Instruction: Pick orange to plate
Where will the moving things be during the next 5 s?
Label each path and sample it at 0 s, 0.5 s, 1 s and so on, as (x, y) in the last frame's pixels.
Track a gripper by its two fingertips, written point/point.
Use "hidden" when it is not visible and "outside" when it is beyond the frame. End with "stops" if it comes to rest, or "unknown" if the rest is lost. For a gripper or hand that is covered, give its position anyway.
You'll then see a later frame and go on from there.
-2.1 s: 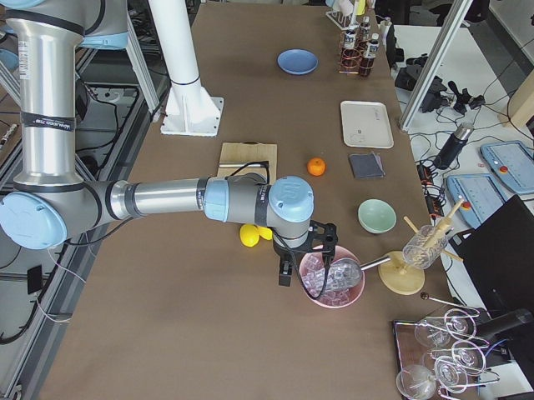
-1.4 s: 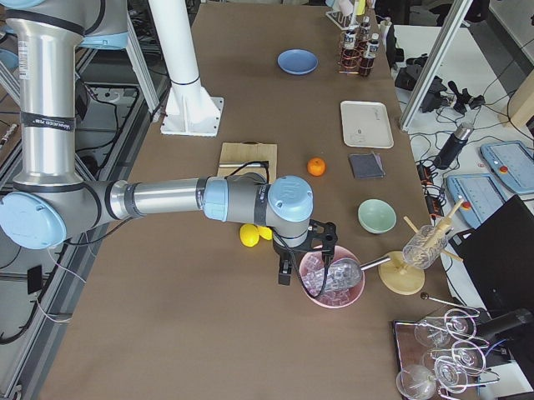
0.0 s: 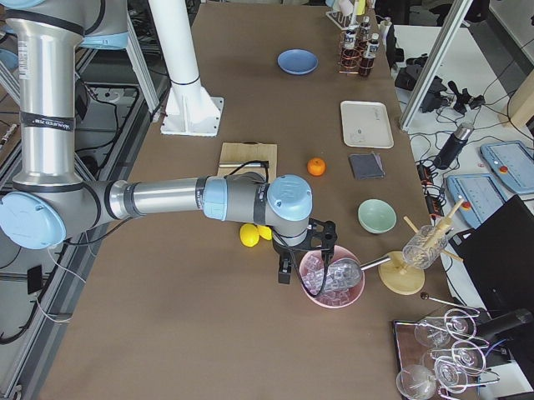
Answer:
robot's left gripper: outside outside outside outside outside outside outside/(300, 1) outside/(298, 0) (305, 4)/(300, 11) (300, 27)/(297, 31) (296, 46)/(294, 50)

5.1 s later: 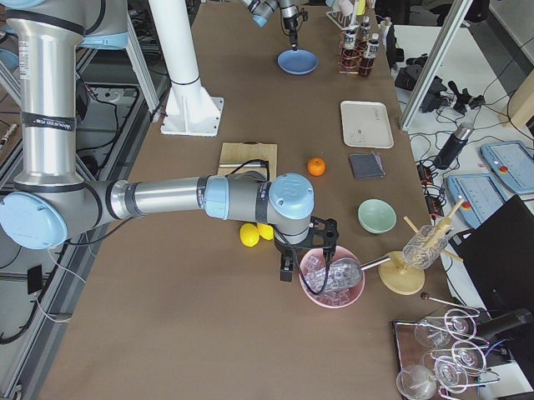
blue plate: (298, 62) (296, 63) (293, 64) (298, 63) (301, 68) (296, 87) (290, 105) (285, 114) (283, 118) stops
robot's left gripper: (296, 47)/(294, 52) (296, 50)/(294, 54) (295, 55)/(294, 56) (297, 54)/(297, 54) (307, 55)/(307, 55) (304, 73)/(304, 73) (292, 93)/(292, 93) (284, 105)/(284, 105) (284, 105)/(284, 106) (289, 95)/(288, 101) (296, 89)/(294, 95)
robot's right gripper: (291, 243)/(288, 274) (291, 244)/(287, 275) (290, 244)/(286, 275) (292, 240)/(288, 271) (302, 216)/(298, 245) (315, 187)/(311, 212) (319, 161)/(315, 182) (317, 151)/(313, 170) (319, 148)/(314, 166) (323, 153)/(319, 170) (320, 156)/(317, 172)

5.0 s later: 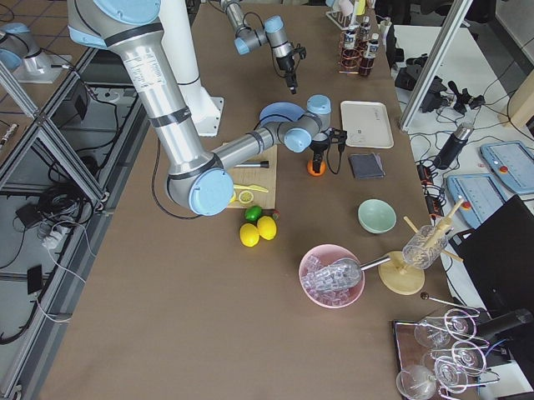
orange: (316, 167) (319, 164) (321, 161) (311, 145) (299, 127) (291, 119) (288, 118) stops
robot's left gripper: (295, 89)/(294, 96) (297, 88)/(295, 94) (296, 88)/(295, 95) (304, 75)/(299, 82) (307, 53)/(301, 61) (309, 42)/(303, 50) (309, 40)/(304, 48) (309, 40)/(304, 48) (309, 40)/(304, 48) (307, 38)/(302, 45) (307, 21)/(301, 30)
robot's right gripper: (320, 156)/(317, 172) (315, 158)/(313, 174) (319, 157)/(317, 170) (317, 138)/(315, 151) (301, 121)/(299, 132) (286, 111)/(284, 122) (284, 112)/(282, 122) (282, 113)/(281, 123) (284, 107)/(281, 119) (294, 91)/(289, 105) (311, 125)/(311, 142)

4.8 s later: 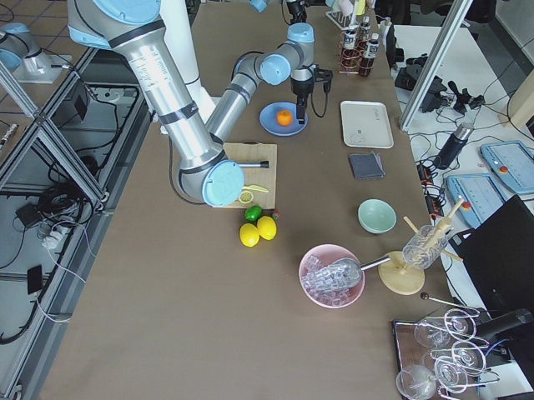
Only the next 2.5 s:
robot's left gripper: (305, 30)/(299, 38) (314, 0)/(307, 10) outside outside stops
robot's right gripper: (304, 108)/(301, 124) (318, 162)/(320, 182) (301, 229)/(303, 258) (277, 270)/(276, 303) (278, 271)/(277, 305) (282, 269)/(280, 303)

